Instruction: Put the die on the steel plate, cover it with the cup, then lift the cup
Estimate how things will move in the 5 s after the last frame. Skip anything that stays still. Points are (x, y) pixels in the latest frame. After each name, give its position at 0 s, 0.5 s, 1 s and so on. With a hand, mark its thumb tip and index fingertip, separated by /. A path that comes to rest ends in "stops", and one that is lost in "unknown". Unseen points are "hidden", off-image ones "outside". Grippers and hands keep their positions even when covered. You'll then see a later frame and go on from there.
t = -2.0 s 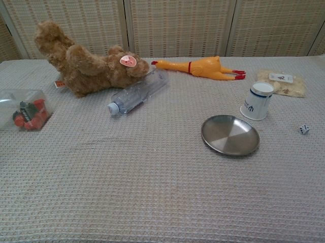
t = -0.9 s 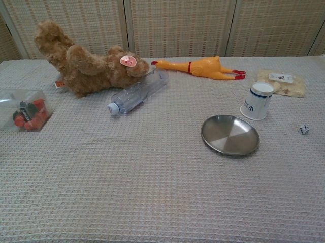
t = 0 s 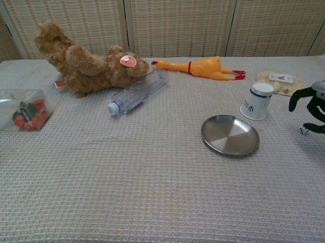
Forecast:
white die: (304, 130) (304, 130) (304, 130) (304, 130) (304, 130) (305, 130) (300, 129) (283, 129) (253, 131) (243, 139) (243, 139)
right robot hand: (304, 125)/(291, 110) (314, 119)/(303, 107) (318, 126)/(307, 115) (317, 132)/(307, 122) (312, 134)/(303, 124) (310, 132)/(303, 125) (306, 131)/(300, 124) (288, 131)/(282, 123) (259, 130)/(254, 122) (254, 123)/(252, 114) (258, 102)/(249, 85)

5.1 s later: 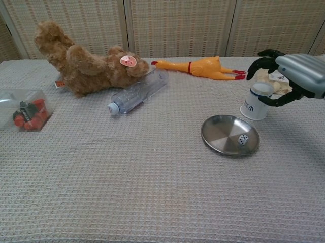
white paper cup: (257, 101) (257, 101) (257, 102) (257, 101) (258, 100) (247, 100) (230, 111) (223, 123) (226, 121) (235, 122) (240, 126)
right robot hand: (259, 98)/(248, 79) (266, 99)/(256, 79) (269, 99)/(261, 81) (265, 98)/(256, 78) (259, 102)/(250, 80) (249, 101)/(243, 83) (234, 110)/(227, 91) (227, 122)/(218, 104) (230, 121)/(220, 102) (238, 123)/(227, 103) (241, 126)/(231, 108)

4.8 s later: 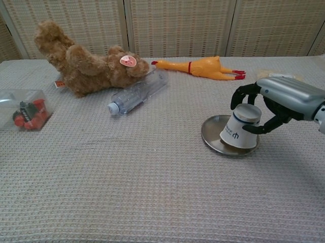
white paper cup: (241, 127) (237, 124) (217, 132) (224, 123) (220, 129) (222, 127) (220, 130) (218, 127) (226, 102) (287, 86) (282, 102)
round steel plate: (230, 135) (231, 136) (221, 144) (222, 141) (220, 141) stops
right robot hand: (243, 128)/(233, 108) (238, 125)/(228, 107) (214, 132)/(205, 116) (220, 126)/(212, 109) (218, 130)/(210, 114) (220, 130)/(212, 113) (218, 133)/(209, 116) (217, 130)/(208, 113) (225, 108)/(216, 88) (283, 89)/(278, 70) (298, 115)/(286, 80)

